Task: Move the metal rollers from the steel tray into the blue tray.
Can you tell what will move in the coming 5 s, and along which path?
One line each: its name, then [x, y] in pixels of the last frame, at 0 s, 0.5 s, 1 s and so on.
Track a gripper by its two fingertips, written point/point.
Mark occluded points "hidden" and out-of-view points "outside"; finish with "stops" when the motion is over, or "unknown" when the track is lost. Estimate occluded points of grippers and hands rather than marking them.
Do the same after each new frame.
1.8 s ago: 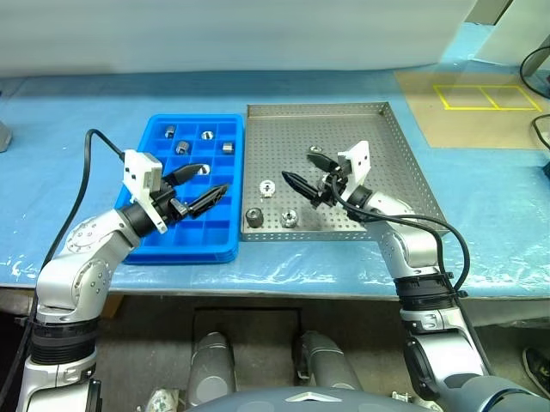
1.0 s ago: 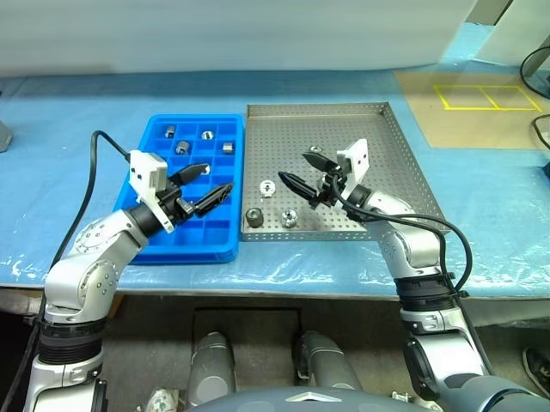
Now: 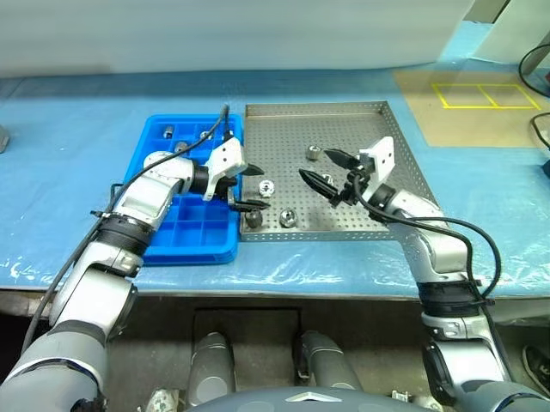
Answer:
shiny metal roller: [288, 219] [284, 217] [283, 217] [283, 215] [284, 212] [272, 209] [200, 195] [161, 192] [151, 192] [142, 191] hidden
shiny metal roller: [266, 188] [263, 188] hidden hidden hidden hidden [273, 192] [280, 191] hidden hidden [284, 190]
dark metal roller: [253, 218] [248, 219] [247, 219] [247, 221] [247, 224] [247, 227] [256, 225] [267, 224] [268, 223] stops
shiny metal roller: [326, 181] [321, 181] [318, 182] [317, 183] [316, 184] [315, 185] hidden hidden hidden hidden hidden
left gripper: [264, 173]/[271, 206] [288, 188]/[284, 223] [289, 197]/[281, 229] [290, 200]/[283, 228] [291, 201]/[287, 225] [280, 203]/[280, 222] [203, 186]/[213, 203] [161, 182]/[177, 197] [149, 183]/[166, 195] [137, 184]/[156, 193] [158, 163]/[184, 177]
right gripper: [324, 150]/[299, 170] [317, 187]/[297, 214] [326, 188]/[302, 210] [328, 185]/[303, 207] [328, 181]/[303, 203] [326, 176]/[301, 197] [267, 173]/[256, 205] [237, 169]/[232, 206] [235, 165]/[227, 201] [234, 161]/[223, 195] [244, 156]/[231, 189]

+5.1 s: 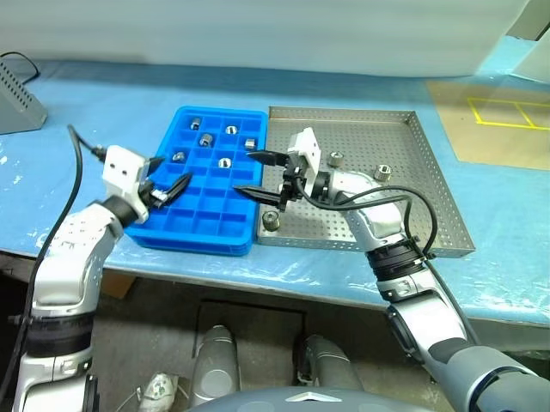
shiny metal roller: [284, 190] [278, 190] [271, 191] [266, 192] [263, 192] [284, 185] stops
dark metal roller: [271, 221] [265, 221] [259, 221] [254, 222] [252, 222] stops
left gripper: [164, 158]/[191, 173] [199, 162]/[218, 180] [235, 167]/[246, 186] [260, 172]/[266, 193] [260, 181]/[264, 203] [263, 185]/[266, 199] [256, 174]/[260, 186] [272, 160]/[276, 184] [280, 173]/[288, 197] [284, 178]/[288, 201] [286, 181]/[290, 197]
right gripper: [247, 154]/[233, 187] [269, 154]/[250, 184] [292, 154]/[268, 180] [306, 156]/[279, 179] [309, 162]/[283, 185] [310, 160]/[283, 183] [303, 156]/[277, 179] [304, 156]/[275, 178] [313, 158]/[285, 179] stops

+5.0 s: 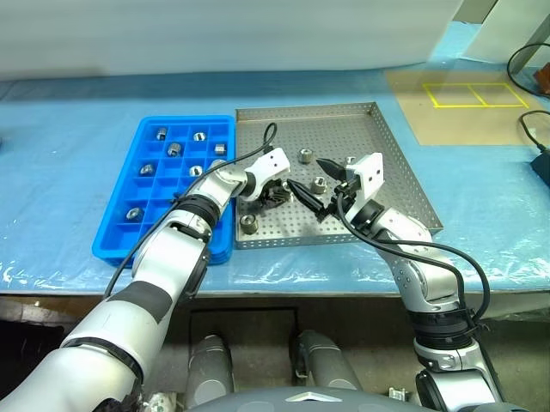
shiny metal roller: [135, 214] [130, 215] hidden hidden hidden hidden hidden hidden [150, 203] hidden hidden
shiny metal roller: [286, 186] [278, 167] [215, 173] [192, 170] [173, 168] [183, 167] [189, 178] [185, 178] [180, 179] hidden hidden
dark metal roller: [248, 224] [246, 225] [253, 222] [263, 221] [271, 221] [271, 221] [268, 221] [265, 220] [261, 220] [254, 221] [253, 221]
shiny metal roller: [319, 185] [315, 185] hidden hidden hidden hidden hidden hidden [334, 185] [326, 184] [324, 184]
left gripper: [286, 181]/[290, 197] [274, 161]/[282, 177] [211, 170]/[223, 183] [186, 169]/[202, 178] [165, 169]/[184, 173] [175, 169]/[193, 173] [177, 169]/[198, 176] [215, 162]/[227, 175] [254, 155]/[256, 174] [261, 181]/[260, 200] [266, 198]/[262, 217]
right gripper: [316, 160]/[287, 179] [308, 151]/[280, 173] [262, 157]/[248, 191] [235, 165]/[225, 200] [217, 168]/[209, 204] [232, 161]/[218, 193] [241, 159]/[226, 191] [272, 150]/[253, 177] [303, 141]/[281, 164] [311, 149]/[287, 170] [309, 152]/[284, 174]

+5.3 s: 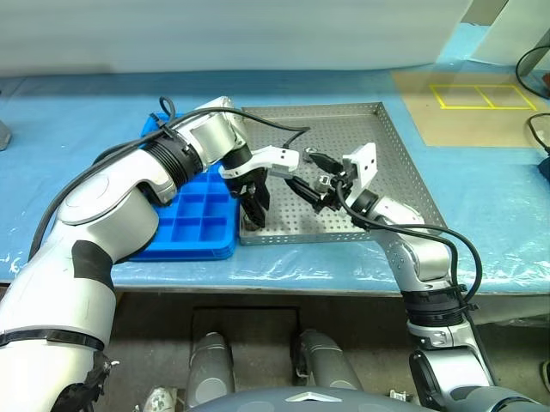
dark metal roller: [252, 221] [253, 221] [255, 221] [257, 221] [260, 220] [269, 216] [272, 211] [264, 213] [267, 213] [263, 210] [260, 210]
left gripper: [268, 209]/[263, 227] [261, 207]/[256, 225] [254, 206]/[250, 225] [253, 209]/[248, 230] [262, 212]/[257, 232] [269, 213]/[264, 231] [266, 211]/[259, 233] [257, 208]/[252, 235] [260, 199]/[261, 228] [265, 193]/[272, 222] [262, 195]/[265, 225]
right gripper: [308, 154]/[283, 176] [305, 157]/[281, 179] [300, 163]/[277, 186] [296, 170]/[275, 194] [301, 173]/[280, 196] [305, 175]/[284, 197] [308, 164]/[286, 185] [314, 147]/[288, 166] [317, 150]/[290, 168] [320, 152]/[294, 170] [322, 152]/[295, 170]

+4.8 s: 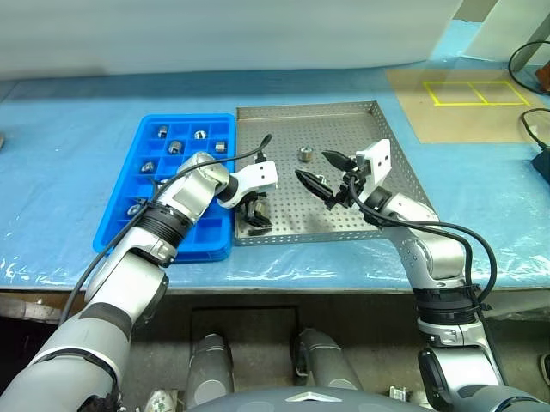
dark metal roller: [260, 209] [261, 211] [262, 212] [267, 211] [272, 210] [273, 208] [271, 207] [268, 206] [267, 205] [268, 201] [248, 155]
shiny metal roller: [319, 182] [319, 182] [321, 183] [326, 184] [331, 184] [332, 184] [329, 183] [326, 182] stops
left gripper: [266, 196]/[272, 226] [254, 194]/[255, 223] [257, 197]/[261, 220] [266, 199]/[272, 217] [269, 198]/[276, 216] [270, 197]/[276, 215] [268, 197]/[272, 216] [266, 197]/[267, 217] [266, 199]/[266, 220] [270, 196]/[269, 211] [249, 144]/[255, 162]
right gripper: [322, 152]/[296, 170] [321, 153]/[295, 171] [322, 152]/[296, 170] [321, 153]/[294, 171] [320, 153]/[293, 171] [320, 155]/[293, 174] [321, 157]/[293, 175] [321, 158]/[293, 176] [321, 159]/[293, 176] [321, 157]/[293, 174] [303, 143]/[280, 167]

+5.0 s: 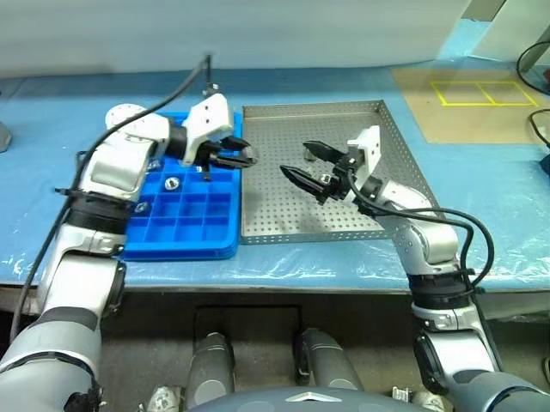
shiny metal roller: [142, 208] hidden [168, 195] [168, 195] [168, 195] hidden hidden hidden hidden hidden [164, 193]
shiny metal roller: [172, 184] hidden [197, 174] [197, 174] [198, 173] hidden hidden [192, 175] [192, 175] hidden [195, 173]
dark metal roller: [248, 155] [196, 171] [184, 208] [187, 210] [180, 220] [180, 221] [179, 222] [178, 222] [178, 222] [174, 223] [179, 221]
shiny metal roller: [325, 182] hidden hidden [349, 185] [349, 185] [345, 187] [343, 186] [343, 184] [343, 183] [318, 168] [229, 159]
left gripper: [249, 144]/[255, 162] [194, 163]/[204, 176] [180, 201]/[193, 212] [184, 203]/[197, 211] [183, 192]/[203, 204] [230, 154]/[247, 167] [246, 163]/[263, 176] [256, 169]/[273, 181] [254, 168]/[272, 181] [222, 166]/[238, 179] [166, 156]/[184, 167]
right gripper: [303, 143]/[280, 167] [232, 161]/[221, 193] [231, 174]/[223, 207] [234, 177]/[225, 210] [236, 176]/[227, 209] [302, 136]/[279, 154] [330, 148]/[305, 163] [346, 166]/[322, 179] [346, 175]/[330, 185] [321, 160]/[303, 170] [232, 151]/[213, 166]

